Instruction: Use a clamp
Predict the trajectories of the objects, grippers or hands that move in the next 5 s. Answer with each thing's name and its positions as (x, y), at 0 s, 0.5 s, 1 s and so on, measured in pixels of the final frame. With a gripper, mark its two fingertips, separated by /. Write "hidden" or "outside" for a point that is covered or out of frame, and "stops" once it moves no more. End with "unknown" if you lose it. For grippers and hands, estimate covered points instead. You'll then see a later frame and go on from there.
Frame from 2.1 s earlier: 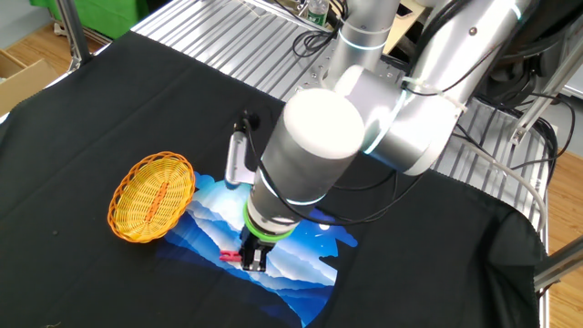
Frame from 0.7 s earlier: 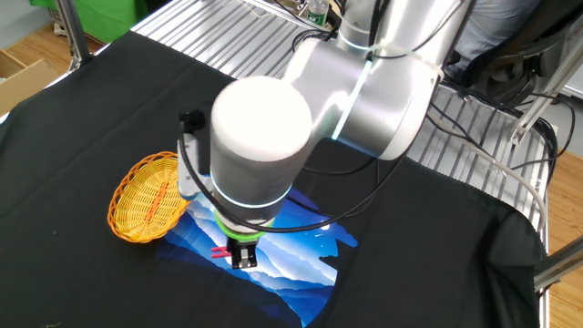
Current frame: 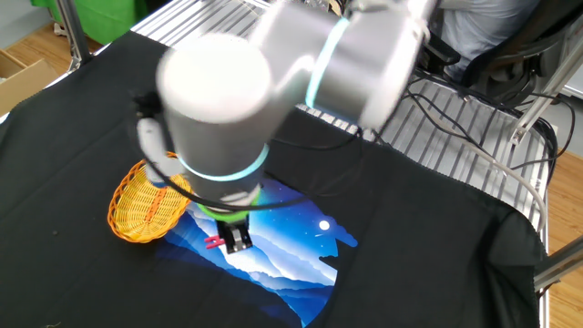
red clothespin clamp: (220, 240) (211, 235) (201, 232) (191, 230) (180, 228) stops
gripper: (236, 243)/(234, 236) (228, 234)/(225, 227) (215, 229)/(211, 223) (199, 225)/(195, 219) (194, 224)/(190, 219) (194, 224)/(190, 219) (194, 224)/(191, 218) (193, 224)/(189, 218) (196, 222)/(192, 215) (193, 224)/(189, 218) (196, 221)/(192, 215)

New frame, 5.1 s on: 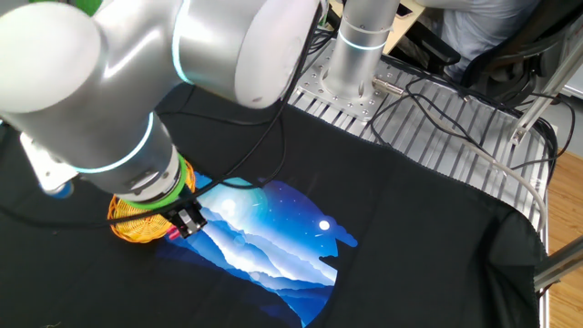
red clothespin clamp: (179, 230) (177, 229) (175, 219) (175, 203) (177, 191) (181, 189) (186, 194) (189, 199) (191, 203) stops
gripper: (196, 222)/(192, 216) (195, 223)/(191, 217) (191, 212)/(187, 206) (190, 197)/(186, 192) (191, 184)/(187, 179) (196, 179)/(191, 174) (199, 186)/(195, 181) (203, 190)/(199, 185) (204, 193)/(199, 189) stops

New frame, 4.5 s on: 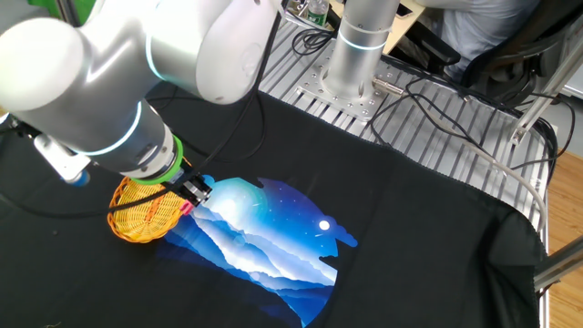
red clothespin clamp: (190, 204) (190, 204) (190, 203) (190, 203) (188, 204) (191, 197) (194, 190) stops
gripper: (203, 195)/(198, 191) (204, 194)/(200, 190) (203, 196)/(198, 191) (204, 194)/(200, 190) (202, 196)/(198, 191) (203, 189)/(199, 185) (206, 183)/(201, 179) stops

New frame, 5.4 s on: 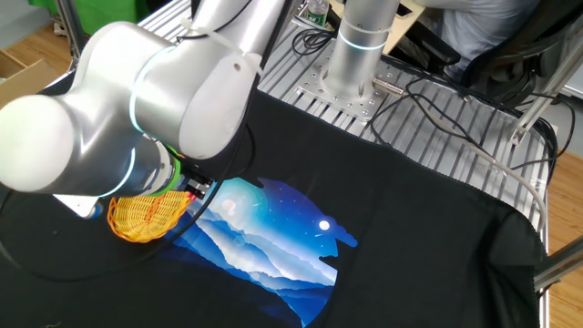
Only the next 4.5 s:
gripper: (206, 180)/(200, 176) (204, 180)/(199, 176) (203, 182)/(198, 178) (204, 182)/(199, 178) (204, 182)/(200, 178) (204, 182)/(199, 179) (206, 184)/(199, 178) (211, 186)/(194, 172) (218, 184)/(195, 165) (229, 170)/(218, 160)

